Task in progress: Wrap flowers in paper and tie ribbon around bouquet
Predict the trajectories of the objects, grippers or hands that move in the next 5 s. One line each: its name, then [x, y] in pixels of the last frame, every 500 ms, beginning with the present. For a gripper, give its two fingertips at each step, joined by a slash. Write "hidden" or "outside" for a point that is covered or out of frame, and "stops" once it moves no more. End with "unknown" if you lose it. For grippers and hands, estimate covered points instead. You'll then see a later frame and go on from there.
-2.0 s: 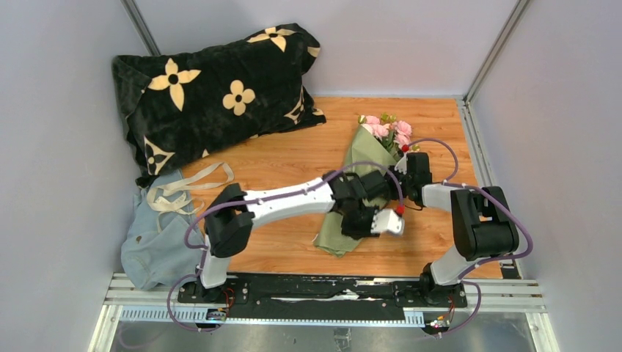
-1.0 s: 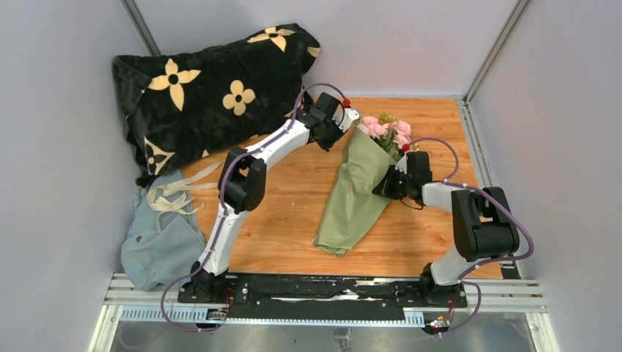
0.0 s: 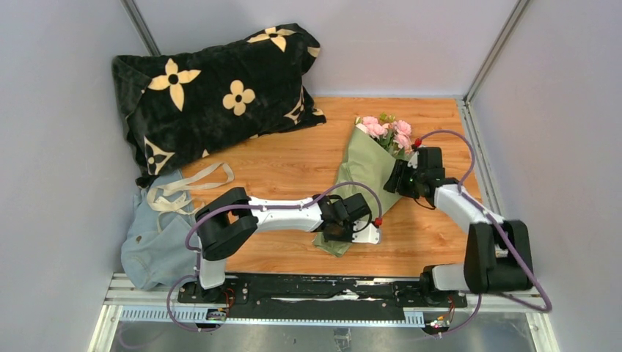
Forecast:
cream ribbon: [183, 193] [183, 193] [183, 193] [183, 193] [183, 193] [210, 187] [261, 170] [250, 160] [242, 166] [235, 177] [218, 186]
robot's left gripper: [337, 232]/[336, 237] [337, 232]/[336, 237] [337, 233]/[336, 239] [248, 149]/[260, 162] [222, 173]/[233, 182] [248, 183]/[248, 183] [274, 134]/[274, 134] [249, 149]/[249, 149] [189, 102]/[189, 102] [199, 152]/[199, 152] [168, 147]/[186, 170]
robot's right gripper: [385, 187]/[398, 190] [380, 194]/[394, 202] [378, 192]/[378, 192] [381, 196]/[381, 196] [383, 197]/[383, 197] [387, 195]/[387, 195] stops

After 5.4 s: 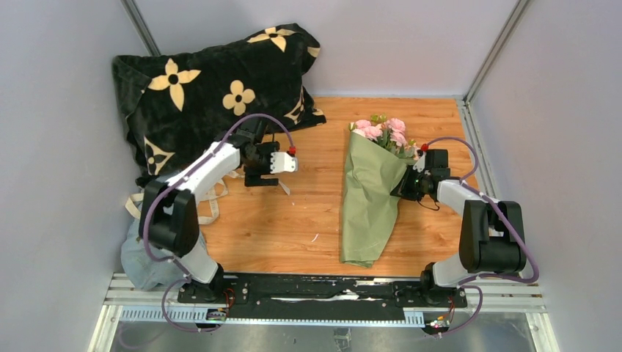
pink flower bouquet in green paper: [373, 185] [374, 183] [374, 179] [367, 167] [360, 159] [359, 160] [350, 172] [345, 180] [343, 185] [342, 191] [340, 195]
cream ribbon: [206, 193] [211, 197] [220, 205] [232, 231] [233, 227] [235, 226] [252, 217] [261, 211] stops
robot's left gripper: [261, 160]/[260, 183] [274, 181]/[273, 182] [323, 251]/[323, 251] [371, 271]/[371, 271] [395, 229]/[395, 229] [399, 227]/[376, 245] [312, 229]/[299, 249] [277, 221]/[275, 243] [305, 214]/[305, 214] [309, 182]/[314, 200] [348, 216]/[345, 236]
robot's right gripper: [392, 193]/[392, 193] [392, 193]/[392, 193] [392, 185]/[392, 185] [378, 172]/[378, 172] [372, 155]/[372, 155] [371, 162]/[371, 162] [361, 171]/[361, 171] [356, 174]/[356, 174] [357, 184]/[357, 184] [348, 198]/[348, 198] [354, 198]/[359, 199]

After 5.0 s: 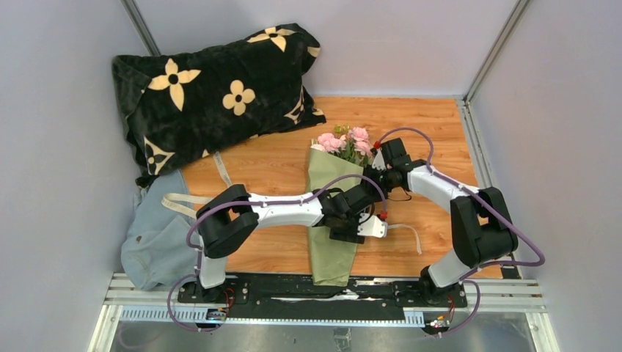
cream ribbon: [264, 211] [264, 211] [264, 211] [269, 210] [296, 205] stops
robot's right gripper: [353, 200]/[357, 201] [395, 178]/[409, 174] [408, 222]/[419, 211] [411, 227]/[411, 227] [480, 168]/[480, 168] [466, 120]/[466, 120] [311, 152]/[311, 152] [293, 174]/[301, 154] [315, 194]/[324, 183] [319, 203]/[319, 202] [309, 201]/[309, 201]

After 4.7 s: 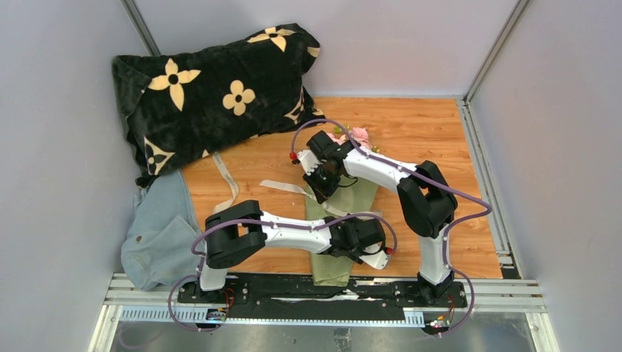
cream ribbon: [294, 204] [294, 204] [294, 204] [294, 204] [300, 205] [319, 206] [332, 208] [336, 209] stops
robot's left gripper: [353, 222]/[345, 240] [353, 229]/[343, 247] [335, 231]/[323, 254] [227, 183]/[242, 196] [234, 193]/[234, 193] [311, 180]/[311, 180] [370, 200]/[370, 200] [350, 173]/[348, 191] [337, 181]/[329, 208] [336, 204]/[325, 228] [343, 202]/[336, 216]

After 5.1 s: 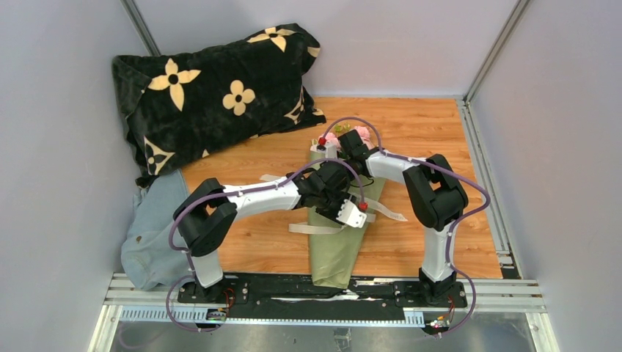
cream ribbon: [339, 210] [341, 210] [336, 209] [334, 204] [332, 200] [324, 200] [321, 199] stops
robot's left gripper: [341, 203]/[337, 213] [331, 208]/[331, 208] [336, 208]/[336, 208] [332, 192]/[332, 192] [338, 186]/[338, 186] [342, 186]/[342, 186] [342, 184]/[342, 184] [342, 184]/[342, 184] [328, 172]/[332, 186] [297, 178]/[295, 196] [297, 186]/[297, 186]
robot's right gripper: [318, 196]/[318, 196] [323, 194]/[325, 193] [335, 204]/[338, 203] [343, 200]/[346, 199] [355, 191]/[359, 189] [362, 184]/[364, 183] [337, 204]/[342, 199] [337, 205]/[343, 200] [342, 202]/[342, 202] [341, 205]/[341, 205] [340, 209]/[340, 209]

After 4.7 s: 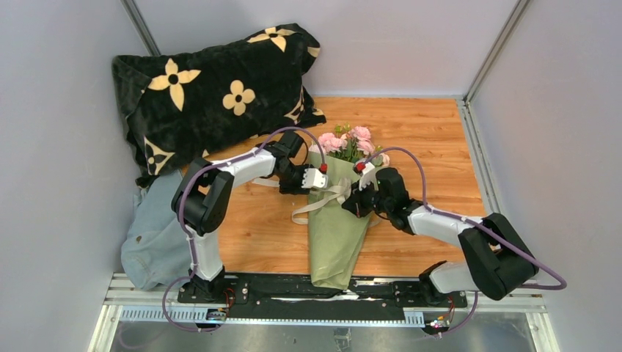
pink flower bouquet in green paper: [341, 195] [341, 195] [343, 195] [347, 177] [345, 173] [341, 173] [337, 172] [333, 171] [329, 170] [332, 162] [332, 172]
cream ribbon: [319, 198] [317, 199] [336, 196] [351, 194] [348, 197] [342, 202] [333, 196] [322, 187] [312, 178] [319, 181] [320, 195]
robot's left gripper: [299, 183]/[296, 194] [291, 177]/[291, 177] [262, 179]/[262, 179] [223, 185]/[223, 185] [202, 187]/[202, 187] [189, 187]/[189, 187] [202, 161]/[202, 161] [193, 99]/[193, 99] [184, 121]/[184, 121] [179, 155]/[179, 155] [214, 163]/[214, 163]
robot's right gripper: [342, 205]/[342, 205] [342, 212]/[342, 212] [414, 184]/[414, 184] [446, 191]/[446, 191] [458, 205]/[458, 205] [457, 213]/[457, 213] [432, 174]/[432, 174] [399, 147]/[399, 147] [433, 175]/[433, 175] [450, 206]/[450, 206] [427, 204]/[427, 204]

